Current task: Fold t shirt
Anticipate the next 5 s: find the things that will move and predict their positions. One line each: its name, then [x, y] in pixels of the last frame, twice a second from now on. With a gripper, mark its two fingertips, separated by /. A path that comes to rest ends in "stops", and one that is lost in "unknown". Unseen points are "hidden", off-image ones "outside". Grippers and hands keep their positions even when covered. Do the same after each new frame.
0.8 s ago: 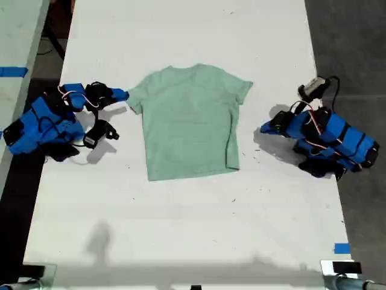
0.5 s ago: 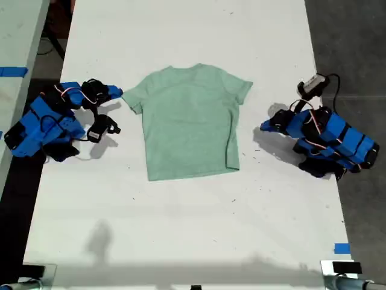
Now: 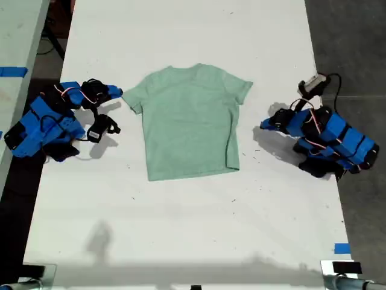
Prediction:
robot's right gripper: [264, 128]/[264, 128] [265, 99]/[255, 94] [263, 85]/[254, 81] [259, 86]/[258, 85] [263, 73]/[262, 72] [219, 81]/[218, 81] [203, 103]/[202, 103] [210, 94]/[200, 93] [255, 105]/[254, 105] [263, 126]/[262, 125] [265, 128]/[263, 126]

